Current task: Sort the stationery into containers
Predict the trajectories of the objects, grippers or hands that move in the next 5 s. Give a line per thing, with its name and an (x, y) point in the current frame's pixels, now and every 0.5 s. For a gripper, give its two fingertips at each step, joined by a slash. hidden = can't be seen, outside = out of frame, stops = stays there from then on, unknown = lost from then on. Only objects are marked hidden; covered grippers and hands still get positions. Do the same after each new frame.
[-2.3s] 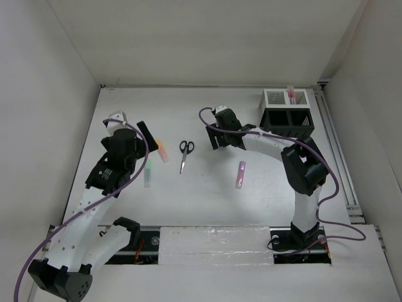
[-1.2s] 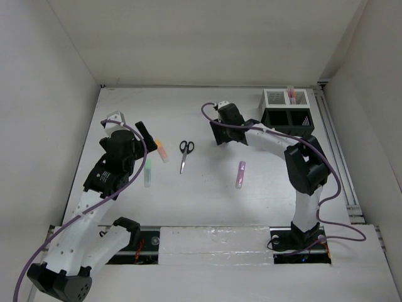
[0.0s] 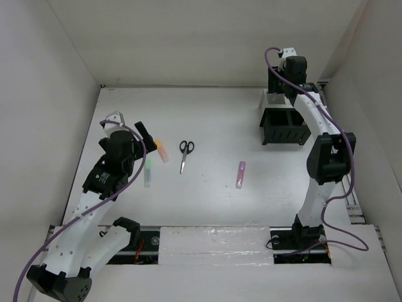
purple highlighter: (241, 175) (241, 175) (241, 175) (241, 175) (241, 175) (241, 175) (241, 175) (241, 175) (241, 175) (237, 172) (234, 156)
robot's right gripper: (270, 86)/(284, 84) (270, 95)/(283, 93) (270, 97)/(283, 96) (271, 98)/(285, 97) (273, 95)/(286, 94) (269, 96)/(289, 94) (260, 86)/(281, 83) (230, 142)/(251, 136) (238, 170)/(258, 168) (231, 174)/(242, 173) (228, 167)/(233, 165)

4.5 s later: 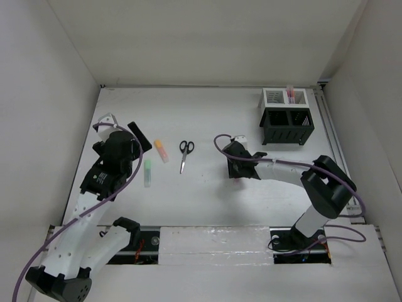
purple highlighter: (237, 172) (234, 155) (295, 104) (301, 103) (300, 107) (298, 112) (297, 118) hidden (295, 122) stops
robot's left gripper: (120, 150)/(143, 137) (121, 150)/(144, 137) (122, 148)/(146, 136) (124, 147)/(147, 136) (124, 147)/(148, 136) (126, 146)/(150, 136) (127, 146)/(151, 136) (121, 150)/(144, 137) (97, 158)/(115, 137) (99, 157)/(117, 137) (99, 155)/(117, 135)
robot's right gripper: (232, 173)/(239, 172) (229, 161)/(234, 160) (290, 104)/(295, 103) (299, 101)/(303, 101) (297, 107)/(301, 107) (295, 112)/(299, 112) (291, 108)/(306, 104) (232, 110)/(246, 100) (160, 136)/(170, 125) (158, 151)/(168, 140) (158, 153)/(163, 147)

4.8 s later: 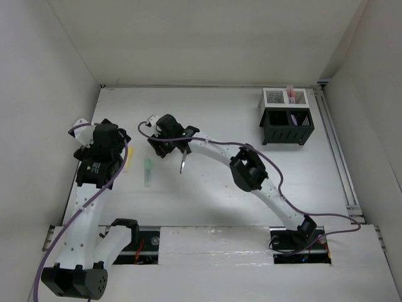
orange highlighter: hidden hidden hidden (270, 104) (292, 104) (295, 109) (297, 110) (298, 114) (298, 119) hidden (298, 120)
robot's left gripper: (99, 155)/(118, 135) (100, 155)/(118, 135) (99, 154)/(118, 134) (101, 153)/(120, 134) (104, 151)/(123, 133) (107, 151)/(127, 133) (109, 151)/(129, 134) (109, 151)/(129, 134) (109, 151)/(129, 134) (113, 153)/(132, 137) (114, 160)/(133, 145)
robot's right gripper: (157, 154)/(165, 146) (159, 151)/(161, 150) (174, 117)/(176, 113) (266, 104)/(269, 101) (290, 103)/(293, 101) (292, 109)/(296, 108) (296, 109)/(300, 109) (294, 111)/(300, 110) (292, 109)/(310, 106) (242, 114)/(261, 103) (210, 136)/(226, 121)

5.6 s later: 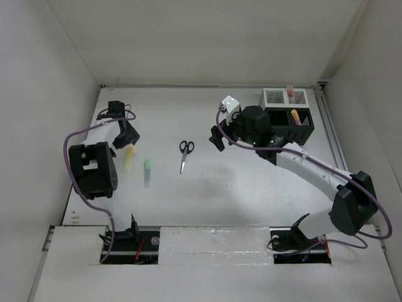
yellow highlighter: (128, 159) (128, 159) (128, 159) (130, 157) (133, 140) (152, 130) (159, 135) (162, 135) (167, 132) (215, 117) (305, 101)
robot's left gripper: (115, 155)/(133, 144) (121, 166)/(138, 156) (123, 164)/(134, 158) (129, 161)/(131, 159) (132, 138)/(135, 137) (153, 132)/(156, 132) (159, 137)/(162, 137) (162, 136)/(165, 136) (157, 137)/(167, 137) (140, 138)/(162, 134) (138, 139)/(160, 134)
robot's right gripper: (209, 139)/(224, 124) (206, 141)/(220, 126) (205, 143)/(219, 127) (208, 139)/(222, 124) (206, 136)/(218, 121) (188, 112)/(201, 102) (157, 127)/(171, 119) (155, 127)/(163, 122) (154, 127)/(157, 125) (218, 101)/(221, 99) (307, 91)/(312, 90)

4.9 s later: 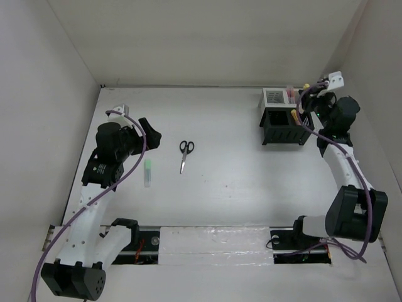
yellow highlighter: (305, 99) (309, 110) (308, 111) (307, 110) (307, 110) (305, 117) (303, 121) stops
robot's left gripper: (138, 139)/(160, 134) (139, 140)/(161, 134) (141, 140)/(162, 135) (143, 140)/(164, 136) (144, 140)/(165, 136) (145, 140)/(166, 136) (139, 142)/(160, 136) (134, 156)/(155, 146) (140, 171)/(159, 161) (147, 177)/(162, 170) (154, 177)/(160, 175)
robot's right gripper: (299, 89)/(303, 88) (305, 101)/(310, 100) (306, 102)/(310, 101) (303, 101)/(308, 100) (303, 101)/(307, 100) (302, 100)/(312, 97) (294, 94)/(313, 88) (224, 101)/(242, 88) (221, 115)/(239, 102) (226, 116)/(243, 103) (231, 115)/(248, 103)

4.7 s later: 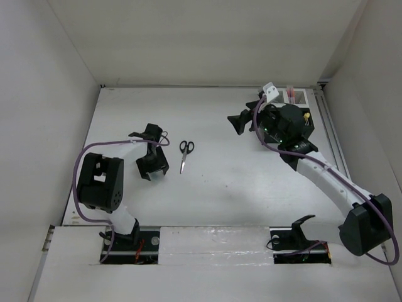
green highlighter: (152, 171) (155, 169) (165, 148) (175, 136) (183, 138) (181, 137) (179, 136) (227, 108) (308, 103) (308, 115) (305, 115)
robot's left gripper: (151, 178)/(163, 174) (157, 176)/(159, 175) (166, 157)/(169, 157) (177, 144)/(180, 145) (183, 150)/(187, 151) (181, 148)/(185, 149) (180, 146)/(183, 148) (161, 141)/(184, 146) (157, 145)/(181, 146) stops
robot's right gripper: (228, 116)/(245, 104) (231, 116)/(248, 104) (228, 118)/(242, 107) (197, 131)/(204, 115) (176, 126)/(185, 113) (170, 130)/(178, 123) (169, 127)/(172, 124) (208, 101)/(212, 98) (305, 88)/(311, 88) (305, 105)/(310, 104) (302, 103)/(306, 102)

